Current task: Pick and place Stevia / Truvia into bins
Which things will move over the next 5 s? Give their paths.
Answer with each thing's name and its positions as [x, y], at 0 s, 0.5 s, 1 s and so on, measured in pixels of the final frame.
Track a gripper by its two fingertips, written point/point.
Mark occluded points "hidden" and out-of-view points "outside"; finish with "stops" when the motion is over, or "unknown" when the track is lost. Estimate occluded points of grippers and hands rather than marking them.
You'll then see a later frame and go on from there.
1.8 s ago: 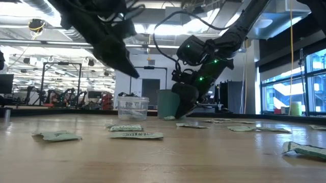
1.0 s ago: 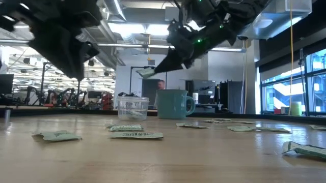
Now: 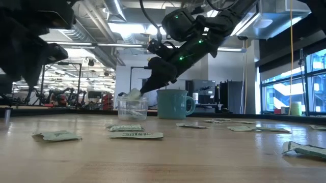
green sweetener packet: [133, 95] [133, 110] [133, 111] [133, 111] [133, 111] [133, 111] [133, 111] [131, 112] stops
green sweetener packet: hidden hidden hidden hidden [71, 88] [119, 86] [130, 100] [129, 108] stops
robot's left gripper: [34, 85]/[20, 81] outside outside outside [82, 83]/[82, 83] [123, 78]/[123, 78] [125, 97]/[125, 97] [127, 99]/[128, 99] [145, 80]/[145, 80] stops
robot's right gripper: [141, 92]/[142, 92] [143, 93]/[144, 93] [144, 92]/[145, 91] [174, 77]/[173, 77] [200, 101]/[200, 101] [199, 101]/[199, 101] [199, 100]/[198, 101] [202, 104]/[203, 103] [208, 109]/[208, 109] [210, 124]/[210, 124] [210, 121]/[210, 121]

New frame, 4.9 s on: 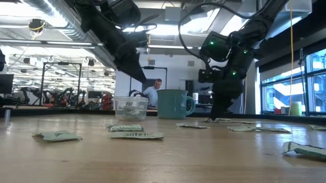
green sweetener packet: [211, 120] [201, 112] [164, 72] [137, 81] [132, 101] [130, 109] stops
green sweetener packet: [118, 127] [118, 127] [118, 127] [118, 127] [118, 127] [118, 127] [118, 127] [120, 127] [121, 125] [122, 111] [136, 78]
robot's left gripper: [144, 81]/[144, 80] [142, 73]/[141, 72] [127, 73]/[126, 72] [96, 81]/[94, 80] [94, 81]/[92, 80] [94, 81]/[92, 80] [116, 75]/[114, 75] [120, 112]/[116, 113] [114, 130]/[112, 130] [112, 105]/[112, 105] [131, 78]/[131, 78]
robot's right gripper: [210, 122]/[210, 121] [203, 116]/[203, 116] [162, 70]/[162, 70] [135, 76]/[135, 76] [133, 100]/[133, 99] [133, 92]/[134, 91] [167, 65]/[167, 66] [184, 64]/[184, 66] [185, 65]/[185, 67] [186, 67]/[186, 69] [186, 67]/[186, 69]

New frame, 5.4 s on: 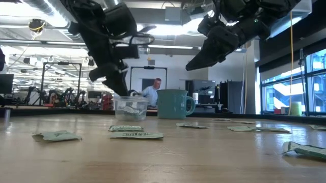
green sweetener packet: [130, 103] [131, 108] stops
green sweetener packet: [222, 119] [222, 119] [222, 119] [221, 119] [221, 119] [203, 105] [181, 87] [159, 69] [137, 90] [133, 103] [132, 106]
robot's left gripper: [127, 98]/[127, 98] [129, 91]/[128, 92] [136, 58]/[136, 57] [129, 47]/[128, 45] [127, 50]/[127, 47] [127, 50]/[127, 47] [127, 50]/[127, 48] [121, 40]/[121, 38] [116, 33]/[116, 30] [114, 39]/[113, 37] [109, 30]/[106, 27]
robot's right gripper: [186, 68]/[186, 69] [190, 73]/[190, 74] [209, 92]/[211, 92] [221, 106]/[223, 106] [226, 122]/[228, 122] [228, 121]/[228, 121] [214, 92]/[214, 92] [166, 64]/[166, 64] [140, 90]/[140, 90] [139, 96]/[141, 96] [175, 74]/[176, 75]

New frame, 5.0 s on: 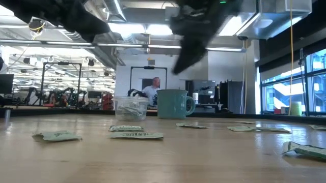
green sweetener packet: [245, 123] [245, 123] [245, 123] [245, 123] [245, 123] [232, 112] [173, 64] [132, 81] [133, 98] [133, 103] [133, 105]
robot's left gripper: [109, 30]/[106, 27] [107, 28]/[104, 25] [108, 30]/[105, 27] [108, 30]/[105, 27] [108, 30]/[105, 27] [106, 33]/[104, 31] [107, 33]/[104, 30] [106, 33]/[104, 30] [106, 34]/[104, 31] [106, 33]/[103, 31] [101, 42]/[99, 39]
robot's right gripper: [175, 74]/[176, 75] [228, 100]/[230, 100] [240, 118]/[242, 118] [245, 128]/[247, 127] [244, 123]/[245, 123] [230, 112]/[230, 112] [172, 62]/[172, 62] [132, 79]/[132, 79] [134, 95]/[134, 95] [139, 89]/[140, 89] [207, 63]/[207, 66]

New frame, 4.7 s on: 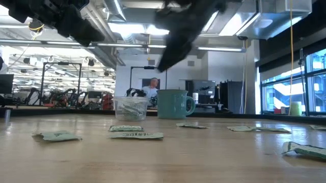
green sweetener packet: [319, 128] [319, 128] [318, 127] [316, 126] [314, 125] [219, 63] [155, 53] [135, 91] [134, 96] [133, 101] [132, 105]
robot's right gripper: [159, 70]/[160, 72] [241, 71]/[242, 74] [311, 109]/[315, 108] [324, 130]/outside [317, 124]/[317, 124] [216, 58]/[216, 58] [154, 50]/[154, 50] [134, 88]/[134, 88] [135, 94]/[136, 93] [163, 80]/[163, 80] [226, 94]/[223, 95]

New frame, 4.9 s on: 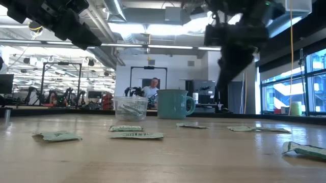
green sweetener packet: [57, 136] [57, 136] [57, 136] [63, 131] [93, 108] [123, 84] [134, 84] [132, 100] [132, 104] stops
robot's left gripper: [100, 44]/[97, 41] [104, 53]/[96, 50] [80, 89]/[65, 88] [64, 131]/[44, 135] [48, 133]/[47, 133] [125, 67]/[125, 67] [134, 85]/[134, 85] [132, 96]/[132, 97] [136, 66]/[134, 66] [124, 39]/[121, 35] [123, 38]/[119, 34]
robot's right gripper: [219, 89]/[217, 91] [222, 95]/[220, 96] [218, 95]/[216, 95] [216, 93]/[214, 94] [215, 93]/[214, 94] [209, 90]/[208, 90] [205, 87]/[204, 87] [205, 87]/[204, 87] [202, 87]/[201, 88] [200, 91]/[196, 92] [203, 130]/[199, 129]

